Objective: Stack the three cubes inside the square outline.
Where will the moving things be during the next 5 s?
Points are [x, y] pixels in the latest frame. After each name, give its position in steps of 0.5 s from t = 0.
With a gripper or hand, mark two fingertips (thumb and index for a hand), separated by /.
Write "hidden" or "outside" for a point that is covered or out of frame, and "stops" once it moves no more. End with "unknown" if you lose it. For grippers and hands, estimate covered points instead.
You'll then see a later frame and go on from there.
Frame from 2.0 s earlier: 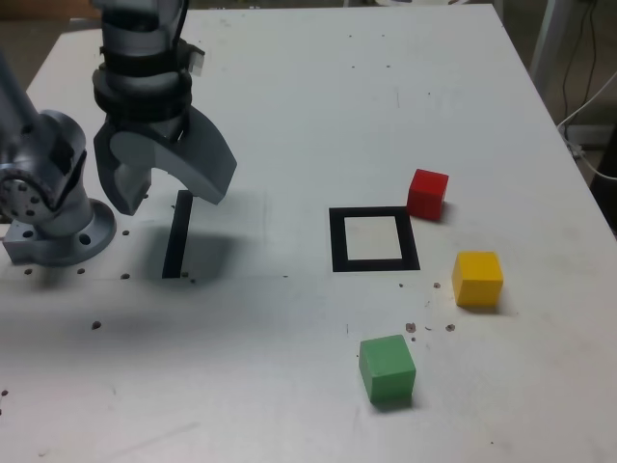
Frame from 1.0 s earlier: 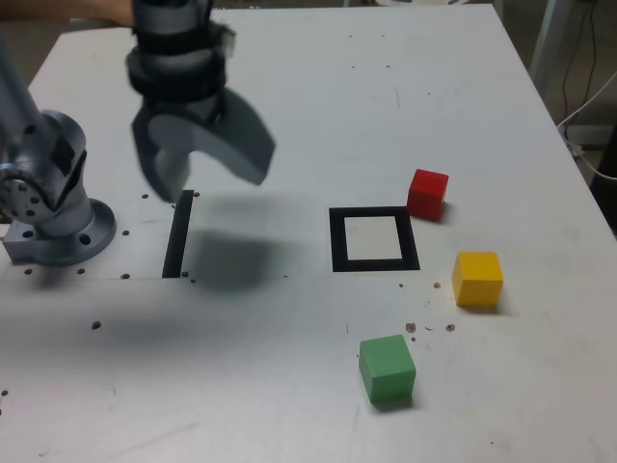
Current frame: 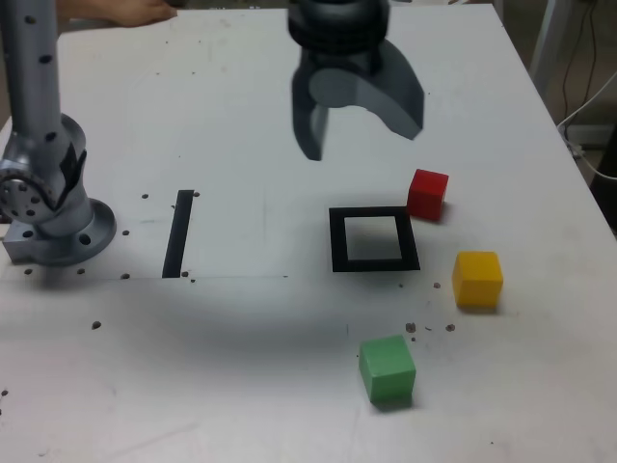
red cube: [427, 195] [427, 195] [427, 195] [427, 195] [427, 195] [425, 194] [412, 189] [399, 185] [387, 185] [373, 202] [366, 216]
human hand: [166, 17]/[176, 12] [166, 17]/[176, 12] [154, 14]/[165, 10] outside outside outside outside outside [138, 15]/[149, 10] stops
gripper: [414, 157]/[326, 146] [443, 176]/[364, 162] [441, 190]/[377, 174] [460, 205]/[401, 188] [455, 209]/[404, 191] [450, 213]/[403, 195] [431, 208]/[409, 200] [421, 198]/[415, 196] [363, 198]/[357, 197] [354, 216]/[348, 215] [357, 224]/[351, 223]

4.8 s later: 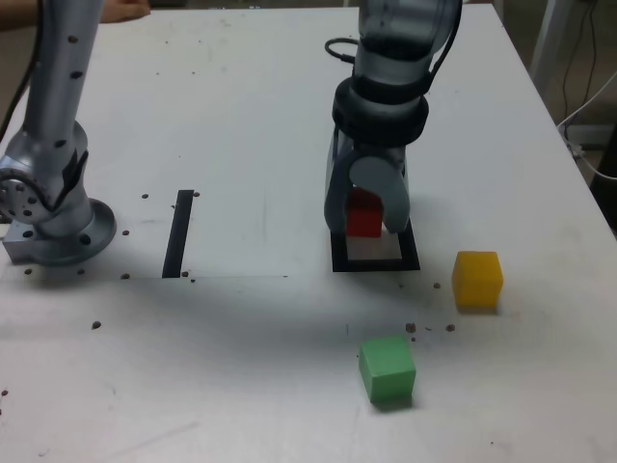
red cube: [364, 212] [369, 223] stops
gripper: [357, 220]/[350, 219] [363, 231]/[355, 230] [410, 239]/[355, 232] [419, 232]/[338, 219] [431, 197]/[342, 182] [495, 228]/[396, 219] [501, 264]/[414, 249] [517, 273]/[435, 259] [516, 290]/[442, 278] [507, 291]/[457, 285] [483, 293]/[467, 291]

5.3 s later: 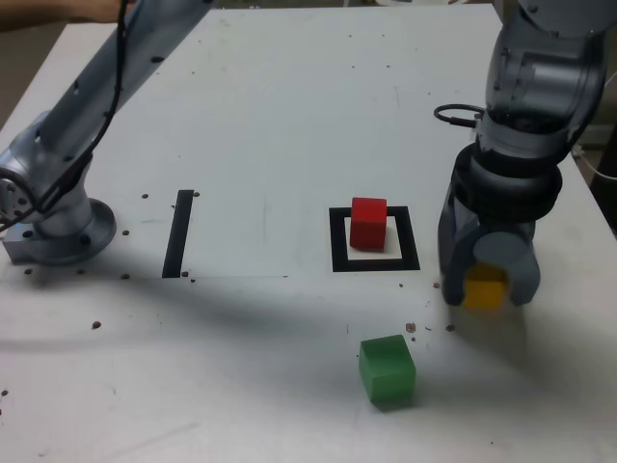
yellow cube: [483, 282] [415, 183] [359, 168] [354, 182] [359, 187] [362, 189] [365, 191] [367, 193] [368, 195] [369, 197] hidden
human hand: outside [138, 15]/[149, 10] [138, 15]/[150, 10] [139, 14]/[151, 10] [133, 16]/[147, 12] [125, 21]/[139, 15] [116, 27]/[131, 18] [80, 54]/[91, 42] [44, 81]/[50, 67] [8, 108]/[10, 91] outside
gripper: [481, 291]/[465, 289] [413, 193]/[397, 191] [345, 180]/[329, 177] [355, 195]/[337, 192] [372, 203]/[354, 200] [372, 206]/[353, 203] [394, 209]/[353, 202] [435, 212]/[348, 198] [422, 211]/[336, 195] [385, 240]/[288, 230] [401, 315]/[299, 317]

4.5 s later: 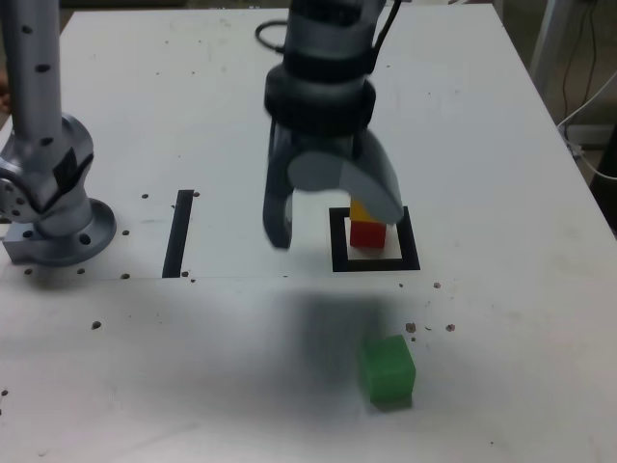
green cube: [388, 368] [388, 368] [388, 368] [388, 368] [385, 368] [376, 348] [350, 249] [348, 156] [356, 145] [363, 150] [368, 163]
human hand: [8, 108]/[10, 91] outside outside [27, 100]/[36, 90] [28, 100]/[37, 93] [27, 100]/[35, 92] [19, 100]/[27, 91] outside outside outside [20, 99]/[28, 89]
gripper: [385, 240]/[288, 230] [401, 315]/[299, 317] [430, 351]/[330, 354] [427, 373]/[346, 374] [384, 376]/[354, 377] [371, 377]/[357, 377] [343, 262]/[329, 262] [342, 170]/[329, 169] [347, 149]/[335, 148] [360, 167]/[347, 166] [360, 177]/[348, 176]

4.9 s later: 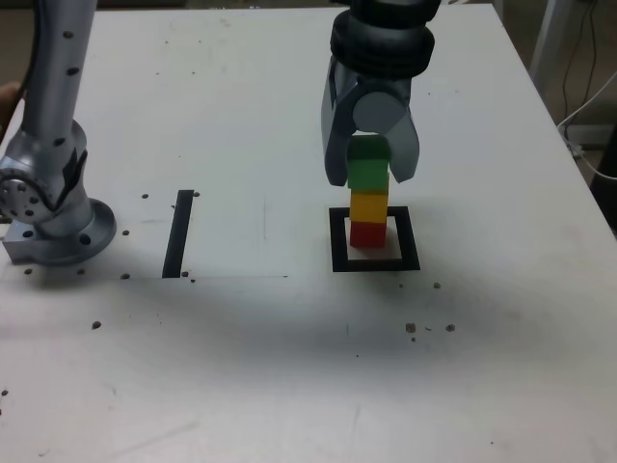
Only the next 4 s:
gripper: [360, 175]/[348, 174] [373, 183]/[346, 180] [396, 185]/[344, 179] [423, 183]/[349, 176] [433, 167]/[343, 160] [430, 157]/[338, 151] [358, 149]/[266, 138] [251, 190]/[162, 167] [208, 223]/[118, 198]

